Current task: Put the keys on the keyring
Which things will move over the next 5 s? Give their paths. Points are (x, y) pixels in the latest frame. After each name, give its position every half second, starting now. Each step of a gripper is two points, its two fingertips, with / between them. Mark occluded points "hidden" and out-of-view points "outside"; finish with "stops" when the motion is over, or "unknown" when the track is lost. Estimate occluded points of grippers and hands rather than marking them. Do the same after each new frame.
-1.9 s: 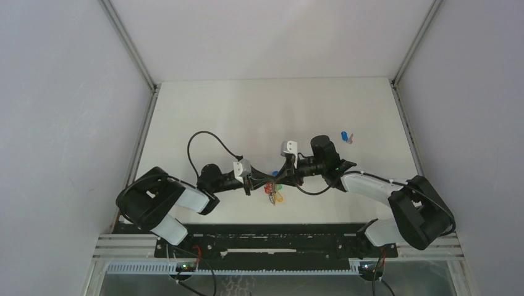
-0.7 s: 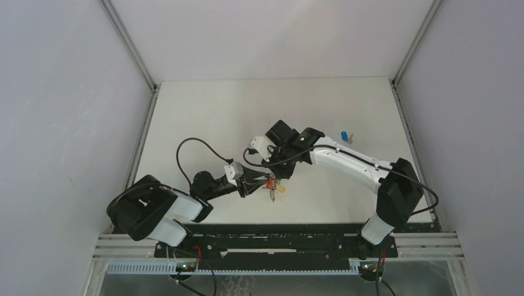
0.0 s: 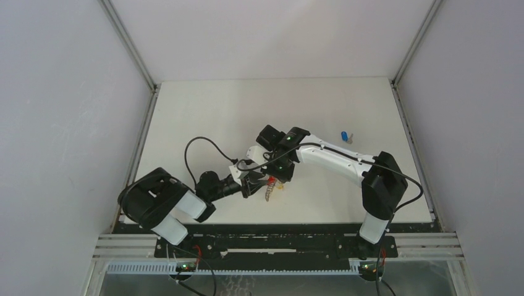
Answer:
robot's left gripper: (266, 175)/(269, 180) (257, 174)/(260, 179) (261, 177)/(263, 181) (262, 175)/(264, 179) (261, 173)/(263, 177) (259, 172)/(261, 177) (256, 171)/(259, 176) (261, 174)/(263, 179) stops
robot's right gripper: (283, 181)/(283, 181) (274, 180)/(274, 180) (271, 179)/(271, 178) stops

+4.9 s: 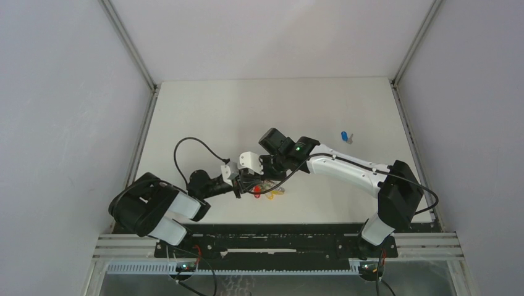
keyring with yellow grip and coloured keys: (269, 186) (271, 183) (277, 185) (282, 186) (282, 187) (280, 188) (277, 187) (276, 188) stops
robot's left gripper: (263, 178)/(264, 179) (262, 175)/(263, 179) (261, 171)/(263, 175) (264, 174)/(266, 178) (261, 167)/(267, 176) (252, 170)/(259, 177) (259, 171)/(264, 173) (265, 174)/(269, 179) (267, 176)/(269, 181) (270, 177)/(271, 180) (271, 179)/(272, 182)
robot's right gripper: (267, 179)/(267, 179) (276, 171)/(276, 171) (281, 173)/(281, 173) (277, 178)/(277, 178) (276, 179)/(276, 179) (275, 178)/(275, 177) (273, 177)/(273, 177) (272, 179)/(272, 178) (272, 180)/(272, 180) (273, 182)/(273, 182) (275, 184)/(275, 184)

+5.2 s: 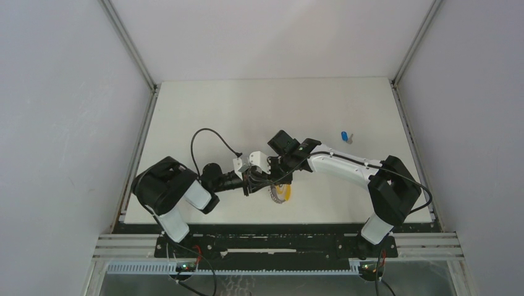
robot's right gripper: (275, 184)/(275, 184) (274, 184)/(274, 184) (275, 184)/(275, 183) (275, 183)/(275, 183) (276, 183)/(276, 183) (276, 178)/(276, 174) (282, 181)/(283, 178) (280, 175)/(281, 172) (277, 176)/(278, 174) (276, 178)/(277, 176) (276, 179)/(276, 178)

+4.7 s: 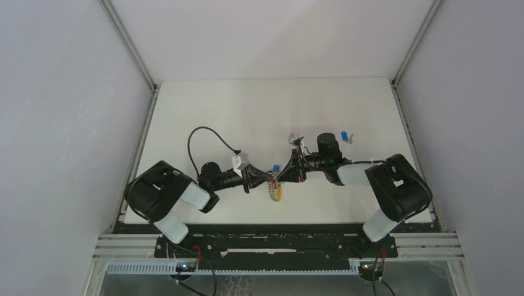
keyring with yellow grip and coloured keys: (275, 189) (275, 189) (276, 189) (276, 190) (277, 191) (275, 191) (273, 185) (283, 184) (283, 185) (286, 186) (292, 183)
robot's left gripper: (273, 176)/(273, 176) (273, 176)/(273, 176) (273, 177)/(273, 177) (273, 177)/(273, 177) (274, 177)/(274, 177) (274, 176)/(274, 176) (266, 167)/(269, 174) (265, 168)/(269, 174) (257, 168)/(262, 174) (268, 170)/(271, 177) (279, 168)/(280, 175)
robot's right gripper: (276, 179)/(276, 178) (276, 179)/(276, 178) (275, 180)/(275, 179) (274, 182)/(274, 181) (274, 178)/(274, 176) (273, 180)/(273, 179) (273, 173)/(273, 173) (290, 175)/(290, 175) (275, 177)/(275, 176) (282, 178)/(282, 178) (289, 173)/(289, 173)

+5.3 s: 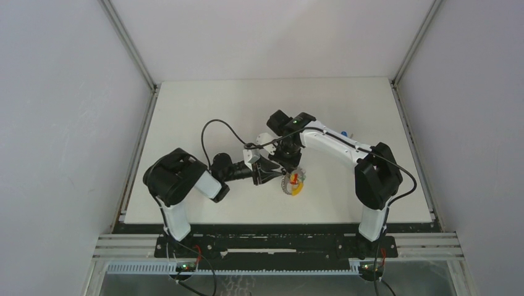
robot's left gripper: (281, 167)/(282, 173) (271, 173)/(273, 178) (267, 177)/(271, 181) (263, 172)/(266, 176) (260, 170)/(264, 173) (261, 171)/(264, 175) (267, 171)/(270, 175) (276, 174)/(277, 178) (279, 177)/(280, 179) stops
robot's right gripper: (289, 172)/(289, 171) (281, 175)/(282, 175) (278, 177)/(280, 173) (287, 184)/(289, 180) (278, 182)/(280, 178) (280, 182)/(281, 179) (283, 180)/(283, 179) (285, 178)/(286, 178) (284, 180)/(284, 180) stops

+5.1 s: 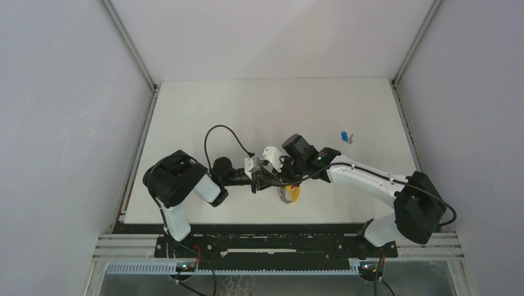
keyring with yellow grip and coloured keys: (288, 191) (289, 191) (288, 192) (286, 192) (283, 191) (282, 192) (280, 190) (278, 188) stops
robot's left gripper: (281, 180)/(281, 182) (282, 180)/(282, 180) (282, 180)/(282, 180) (282, 180)/(282, 180) (281, 178)/(281, 178) (281, 177)/(281, 177) (281, 175)/(281, 175) (281, 174)/(281, 174) (281, 174)/(281, 174) (281, 175)/(281, 175) (277, 168)/(279, 173)

